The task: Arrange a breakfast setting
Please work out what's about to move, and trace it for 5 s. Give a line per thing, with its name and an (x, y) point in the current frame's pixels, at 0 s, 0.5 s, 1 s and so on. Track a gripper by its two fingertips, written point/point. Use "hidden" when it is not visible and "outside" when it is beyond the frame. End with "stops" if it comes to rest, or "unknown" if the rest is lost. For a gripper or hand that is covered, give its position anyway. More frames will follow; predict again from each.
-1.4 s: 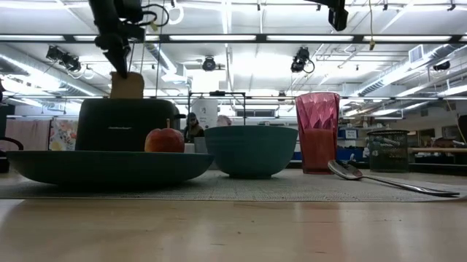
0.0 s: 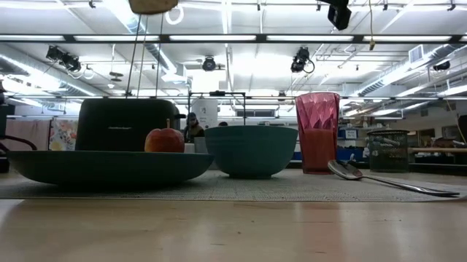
slice of brown bread: (153, 0) (142, 39) (131, 78) (120, 116) (115, 132) (116, 137) (117, 142) hidden hidden hidden hidden
robot's left gripper: outside outside (141, 45)/(140, 41) (118, 90)/(117, 87) (115, 108)/(114, 104) (116, 117)/(110, 96) (123, 131)/(115, 109) (130, 131)/(117, 113) (145, 90)/(134, 68) (200, 7)/outside (175, 8)/(175, 6)

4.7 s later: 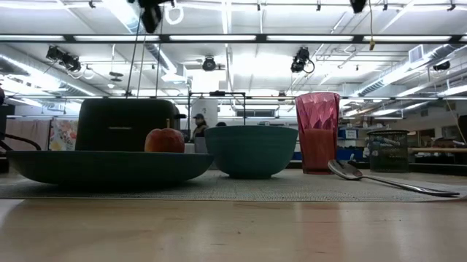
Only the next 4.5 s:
robot's left gripper: outside (176, 7)/(176, 5) (148, 8)/(148, 6) (116, 19)/(115, 17) (114, 30)/(112, 27) (126, 56)/(124, 54) (126, 66)/(124, 64) stops
robot's right gripper: outside outside (343, 10)/(343, 11) (345, 39)/(344, 40) (352, 45)/(352, 46) (368, 56)/(367, 57) (365, 70)/(364, 71) stops

